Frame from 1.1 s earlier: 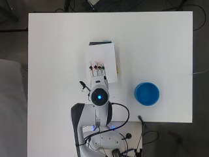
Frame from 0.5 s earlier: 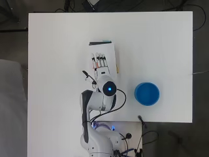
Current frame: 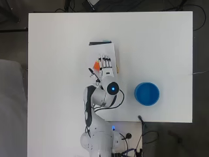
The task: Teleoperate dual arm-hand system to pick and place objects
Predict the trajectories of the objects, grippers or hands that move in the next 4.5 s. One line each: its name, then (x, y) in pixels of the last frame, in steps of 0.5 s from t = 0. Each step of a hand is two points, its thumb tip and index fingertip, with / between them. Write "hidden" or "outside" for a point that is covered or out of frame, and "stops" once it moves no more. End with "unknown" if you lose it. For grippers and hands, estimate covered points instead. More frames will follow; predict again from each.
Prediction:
orange cube: (98, 66) (102, 63) (106, 61) (114, 65) (128, 81) (142, 96) (146, 97) (146, 93) stops
five-fingered robot hand: (89, 68)/(99, 55) (95, 66)/(103, 53) (100, 64)/(108, 52) (109, 68)/(116, 58) (123, 82)/(131, 74) (137, 97)/(146, 91) (142, 95)/(153, 90) (142, 87)/(154, 81) (122, 82)/(135, 71) (93, 80)/(104, 61)

